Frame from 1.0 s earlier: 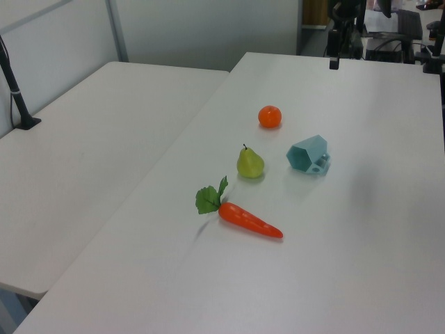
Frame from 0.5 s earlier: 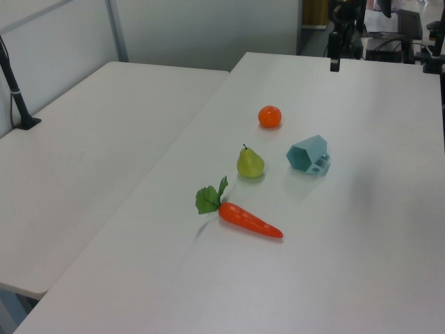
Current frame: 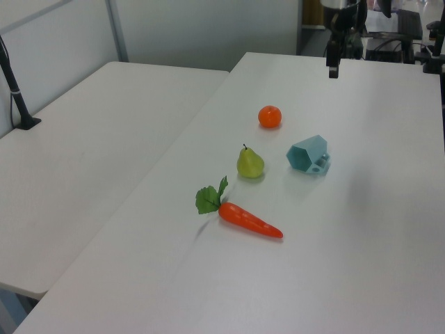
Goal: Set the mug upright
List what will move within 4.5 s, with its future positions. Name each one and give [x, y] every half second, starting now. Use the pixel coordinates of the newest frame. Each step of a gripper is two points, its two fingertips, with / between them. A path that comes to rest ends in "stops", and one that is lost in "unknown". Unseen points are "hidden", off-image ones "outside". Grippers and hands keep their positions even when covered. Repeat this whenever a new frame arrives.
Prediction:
teal faceted mug: [309, 155] [309, 155] [309, 155] [309, 155] [311, 154] [316, 139] [306, 137] [291, 157] [294, 162] [296, 163]
gripper: [342, 59]/[335, 78] [327, 85]/[323, 113] [314, 113]/[310, 143] [311, 132]/[302, 162] [312, 135]/[306, 153] [317, 131]/[317, 134] [313, 123]/[313, 126] [290, 152]/[289, 154] [295, 133]/[293, 145] [314, 90]/[309, 109]

